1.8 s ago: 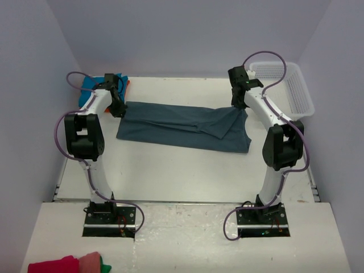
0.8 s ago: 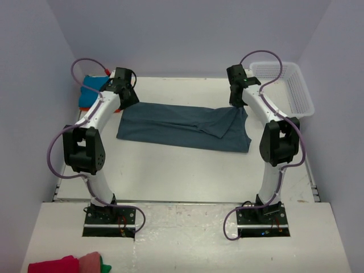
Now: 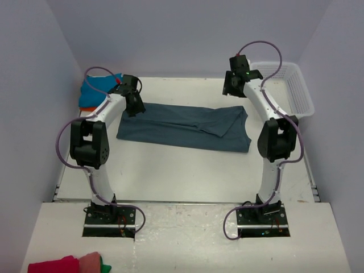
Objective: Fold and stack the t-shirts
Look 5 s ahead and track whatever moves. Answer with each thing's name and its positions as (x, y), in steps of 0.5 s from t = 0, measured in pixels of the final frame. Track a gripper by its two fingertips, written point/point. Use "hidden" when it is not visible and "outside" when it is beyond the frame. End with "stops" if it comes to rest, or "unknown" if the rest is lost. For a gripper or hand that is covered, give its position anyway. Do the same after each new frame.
robot's left gripper: (136, 115)/(143, 112) (136, 110)/(143, 107) (136, 111)/(143, 108) (137, 110)/(144, 108) (137, 112)/(144, 109) (137, 113)/(144, 111) (138, 113)/(144, 111) (137, 115)/(143, 112) (136, 117)/(139, 116) (143, 112)/(143, 112) (140, 107)/(140, 107)
robot's right gripper: (228, 94)/(239, 96) (215, 131)/(224, 132) (214, 135)/(221, 136) (216, 132)/(222, 133) (219, 134)/(220, 134) (220, 131)/(220, 131) (218, 122)/(218, 122) (196, 99)/(212, 97) (219, 110)/(219, 110) (210, 137)/(210, 137) (212, 144)/(212, 144)

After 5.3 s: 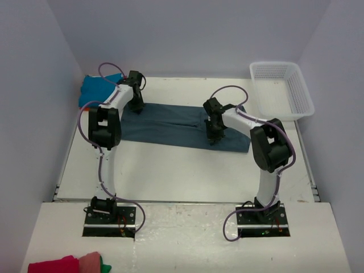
dark grey-blue t-shirt: (185, 126) (183, 130) (180, 136) (181, 140) (181, 140) (181, 140) (179, 137) (172, 131) (167, 129) stops
robot's left gripper: (139, 114)/(139, 114) (134, 123)/(134, 123) (137, 143)/(137, 143) (143, 157)/(143, 157) (160, 152)/(160, 152) (210, 121)/(210, 121) (205, 124)/(205, 124) (191, 112)/(191, 112) (184, 108)/(184, 108) (182, 108)/(182, 108) (180, 107)/(180, 107)
robot's right gripper: (211, 144)/(211, 144) (211, 144)/(211, 144) (213, 137)/(213, 137) (212, 118)/(212, 118) (215, 101)/(215, 101) (221, 130)/(221, 130) (226, 149)/(226, 149) (196, 166)/(196, 166) (161, 167)/(161, 167) (158, 178)/(158, 178) (163, 186)/(163, 186)

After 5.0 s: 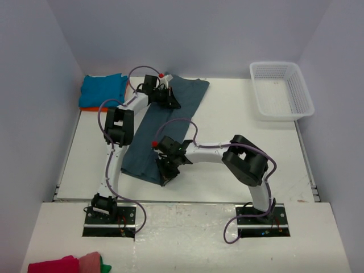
dark grey-blue t-shirt: (164, 129) (164, 129) (164, 129) (164, 130) (165, 132) (169, 135) (173, 139) (176, 140) (176, 140) (180, 140) (180, 140)
robot's left gripper: (180, 107)/(180, 107) (180, 108)/(180, 108) (180, 109)/(180, 109) (180, 109)/(180, 109) (182, 111)/(182, 111) (193, 115)/(193, 115) (192, 115)/(192, 115) (184, 115)/(184, 115) (183, 115)/(183, 115) (180, 71)/(188, 72) (151, 105)/(160, 105)
robot's right gripper: (162, 186)/(162, 186) (171, 192)/(171, 192) (167, 175)/(167, 175) (160, 177)/(160, 177) (167, 182)/(167, 182) (182, 188)/(182, 188) (188, 189)/(188, 189) (196, 189)/(196, 189) (198, 188)/(198, 188) (182, 152)/(191, 152) (216, 147)/(235, 149)

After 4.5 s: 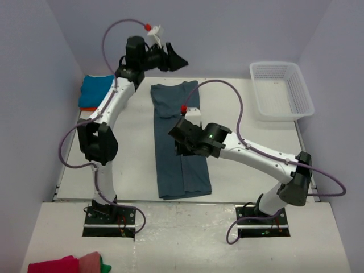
robot's left gripper: (180, 63)/(187, 64) (150, 112)/(159, 112) (140, 162)/(148, 160) (141, 172)/(148, 170) (142, 172)/(149, 170) (142, 172)/(149, 170) (141, 179)/(150, 177) (149, 191)/(159, 187) (155, 195)/(163, 191) (160, 196)/(168, 193) (161, 196)/(166, 194)
robot's right gripper: (179, 149)/(190, 148) (218, 149)/(236, 151) (207, 174)/(219, 177) (203, 188)/(215, 192) (202, 186)/(212, 191) (203, 187)/(207, 190) (206, 190)/(206, 190) stops

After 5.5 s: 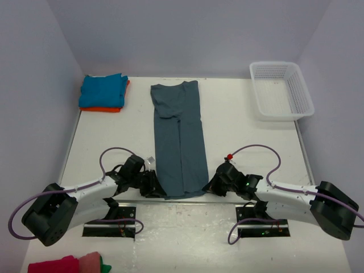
dark grey-blue t-shirt: (180, 140) (180, 142) (181, 143) (180, 142) (179, 127) (180, 123) stops
robot's left gripper: (164, 196)/(166, 195) (163, 196)/(163, 196) (162, 197)/(162, 197) (165, 189)/(165, 189) (170, 155)/(170, 155) (169, 134)/(169, 134) (167, 125)/(167, 125) (165, 120)/(166, 120) (174, 101)/(174, 101) (175, 130)/(175, 130) (164, 128)/(164, 128)
robot's right gripper: (204, 190)/(204, 190) (206, 191)/(206, 191) (207, 195)/(207, 195) (202, 191)/(202, 191) (202, 156)/(202, 156) (199, 134)/(199, 134) (196, 123)/(196, 123) (186, 116)/(202, 113) (206, 113)/(206, 113) (191, 124)/(196, 123) (196, 119)/(204, 118)

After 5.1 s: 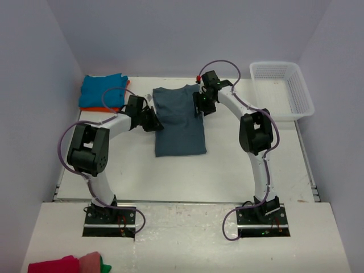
robot's left gripper: (164, 128)/(164, 128) (164, 131)/(164, 131) (164, 130)/(164, 130) (161, 135)/(161, 135) (160, 135)/(160, 135) (153, 132)/(153, 132) (156, 148)/(158, 147) (158, 149)/(161, 148) (156, 149)/(159, 148) (158, 154)/(161, 152) (162, 153)/(165, 151)
robot's right gripper: (196, 117)/(203, 116) (195, 117)/(200, 116) (196, 121)/(198, 121) (198, 120)/(198, 120) (200, 119)/(200, 119) (205, 116)/(214, 115) (206, 144)/(218, 145) (204, 146)/(215, 149) (208, 147)/(211, 148) stops

